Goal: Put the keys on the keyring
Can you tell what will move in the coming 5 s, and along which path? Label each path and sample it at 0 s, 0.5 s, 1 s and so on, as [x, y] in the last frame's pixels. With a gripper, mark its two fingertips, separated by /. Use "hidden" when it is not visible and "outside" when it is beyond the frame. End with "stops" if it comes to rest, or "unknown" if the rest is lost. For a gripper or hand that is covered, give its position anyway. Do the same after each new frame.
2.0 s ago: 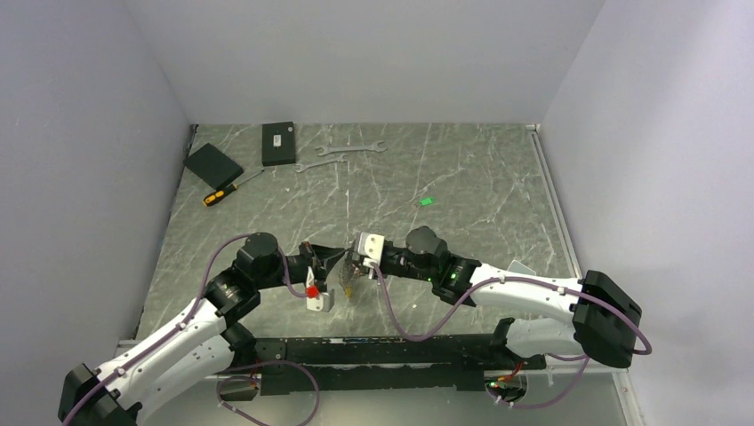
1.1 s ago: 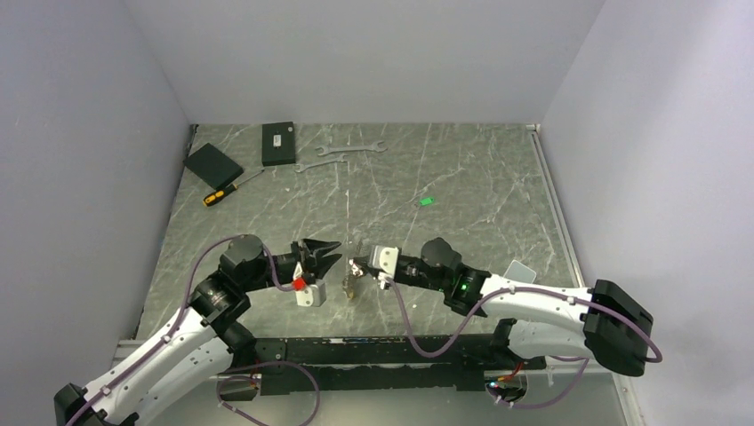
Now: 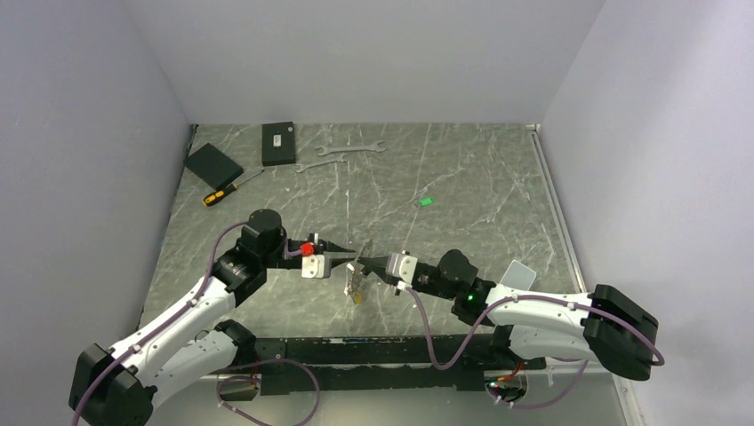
robot's left gripper: [354, 253]/[354, 258] [356, 258]/[356, 259] [357, 257]/[357, 259] [357, 255]/[356, 260] [357, 259]/[357, 259] [352, 255]/[352, 255] [350, 263]/[350, 263] [352, 269]/[352, 269] stops
robot's right gripper: [357, 260]/[357, 259] [357, 259]/[357, 259] [356, 260]/[356, 260] [356, 260]/[356, 260] [357, 260]/[357, 259] [358, 251]/[380, 217] [398, 169]/[425, 170] [414, 196]/[425, 198] stops

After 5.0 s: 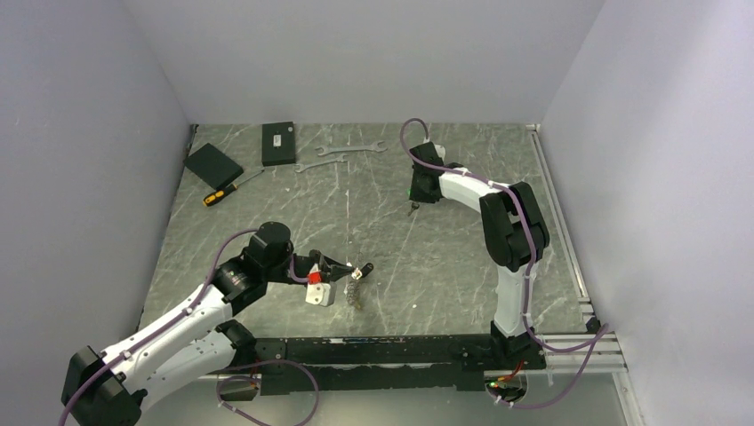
metal keyring with keys: [356, 285] [355, 285] [355, 285] [357, 283] [359, 279] [359, 276] [358, 274] [358, 272] stops
green-tagged key: [412, 199] [412, 200] [408, 198] [383, 190] [351, 222] [352, 230] [350, 242] [348, 241] [348, 238] stops
robot's left gripper: [353, 271]/[353, 271] [353, 271]/[353, 271] [354, 270]/[354, 270] [355, 268]/[355, 268] [356, 261]/[356, 261] [357, 261]/[357, 261] [354, 254]/[354, 254] [353, 248]/[353, 248] stops
robot's right gripper: [416, 199]/[422, 200] [418, 198]/[420, 199] [415, 195]/[416, 195] [386, 181]/[386, 181] [353, 208]/[353, 208] [361, 226]/[361, 226] [355, 236]/[356, 236] stops

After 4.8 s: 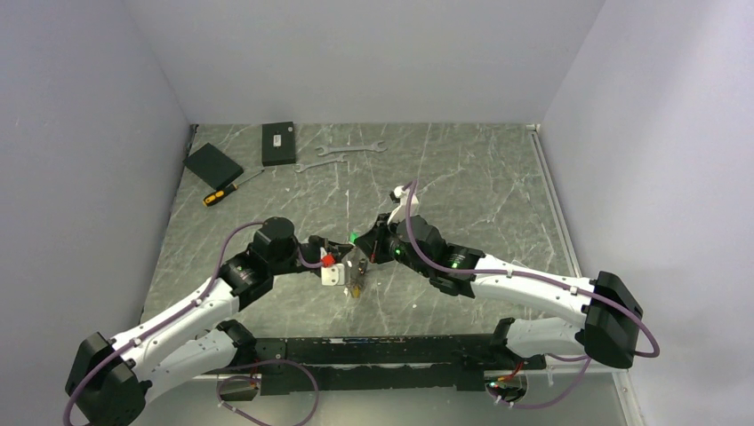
metal keyring with keys: [356, 269] [352, 262] [350, 262] [359, 253] [357, 255] [355, 262] [355, 264] [355, 264] [354, 265] [353, 264] [353, 249]
robot's left gripper: [352, 247]/[352, 247] [351, 243]/[351, 243] [351, 239]/[351, 239] [352, 239]/[352, 239] [352, 242]/[352, 242] [352, 246]/[352, 246] [353, 247]/[353, 247] [352, 247]/[352, 247] [352, 249]/[352, 249] [352, 249]/[352, 249] [347, 224]/[350, 248]
robot's right gripper: [356, 240]/[356, 240] [357, 236]/[358, 236] [358, 231]/[362, 230] [363, 243]/[377, 227] [359, 263]/[363, 248] [354, 253]/[357, 243] [355, 250]/[357, 242] [354, 249]/[356, 241] [354, 251]/[356, 244] [354, 249]/[354, 248] [353, 222]/[353, 221]

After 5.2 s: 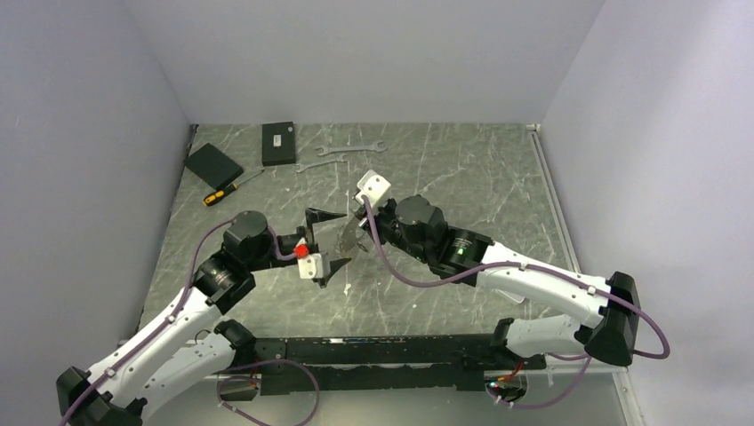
metal keyring with keys: [352, 238] [363, 220] [376, 207] [377, 224] [369, 230] [373, 238] [389, 227] [406, 211] [416, 204] [416, 201] [415, 198]
green-tagged key: hidden hidden hidden hidden hidden [388, 232] [395, 225] [410, 214] [417, 205] [416, 200] [415, 198]
robot's left gripper: [346, 217]/[350, 257] [348, 225]/[355, 255] [374, 231]/[381, 248] [375, 224]/[384, 240] [372, 215]/[381, 231] [373, 223]/[379, 239] [374, 234]/[378, 243] [406, 231]/[412, 242] [417, 221]/[430, 237] [417, 200]/[432, 213] [417, 196]/[429, 204]
robot's right gripper: [357, 211]/[357, 211] [392, 177]/[392, 177] [388, 193]/[388, 193] [381, 205]/[382, 205] [376, 219]/[376, 219] [382, 219]/[383, 219] [391, 209]/[391, 210] [409, 197]/[409, 198] [420, 187]/[420, 187] stops

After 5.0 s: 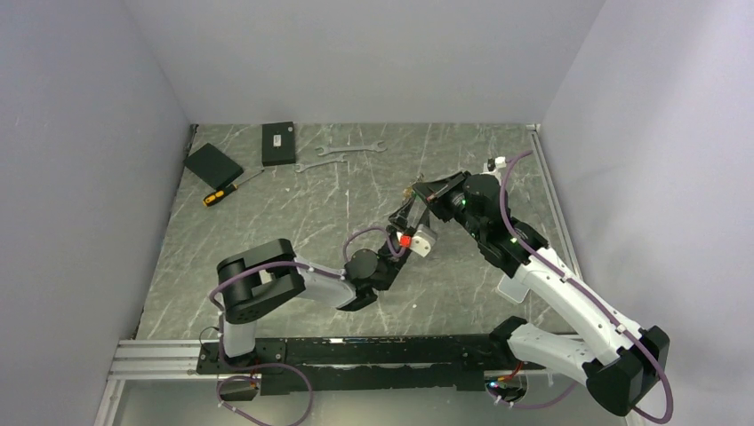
metal keyring with keys: [415, 198] [413, 195] [426, 198] [418, 203] [418, 206] [416, 198] [409, 195] [394, 198] [393, 208] [389, 208] [393, 213]
green-tagged key: [415, 198] [418, 198] [427, 194] [422, 196] [418, 200] [416, 202] hidden [398, 211] [392, 214] [389, 217] [386, 217]
robot's left gripper: [417, 195]/[429, 204] [411, 203]/[429, 214] [401, 201]/[416, 209] [398, 192]/[421, 213] [415, 196]/[430, 215] [414, 190]/[426, 201] [416, 189]/[416, 189] [393, 196]/[393, 196] [372, 194]/[372, 194] [371, 201]/[387, 221] [381, 211]/[392, 226]
robot's right gripper: [416, 185]/[416, 185] [422, 181]/[422, 181] [431, 176]/[431, 176] [430, 177]/[430, 178] [420, 184]/[421, 184] [417, 185]/[417, 185] [418, 184]/[418, 185] [402, 190]/[402, 190] [401, 195]/[402, 195] stops

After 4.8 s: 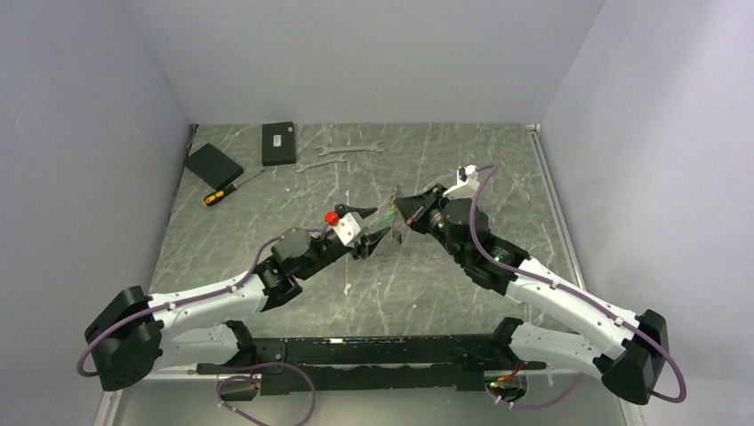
metal keyring with keys: [391, 213] [397, 213] [392, 212] [393, 218] [387, 228] [381, 234] [378, 245] [380, 257] [380, 260] [385, 272] [383, 281]
green-tagged key: [386, 218] [386, 215] [382, 223] [380, 227] [377, 228] [373, 231] [369, 236] [367, 244] [369, 249] [377, 262] [378, 275]
robot's left gripper: [378, 209]/[390, 226] [388, 215]/[388, 215] [383, 222]/[383, 222] [379, 225]/[379, 225] [378, 227]/[378, 227] [371, 230]/[371, 230] [365, 235]/[365, 235] [360, 239]/[360, 239] [353, 236]/[358, 254] [363, 248]/[364, 266] [378, 266]/[377, 279]
robot's right gripper: [398, 199]/[398, 199] [396, 200]/[396, 200] [397, 204]/[397, 204] [398, 217]/[398, 217] [397, 223]/[397, 223] [392, 226]/[392, 226] [386, 230]/[386, 230] [384, 247]/[384, 247] [383, 253]/[383, 253] [390, 260]/[390, 260] [388, 276]/[388, 276]

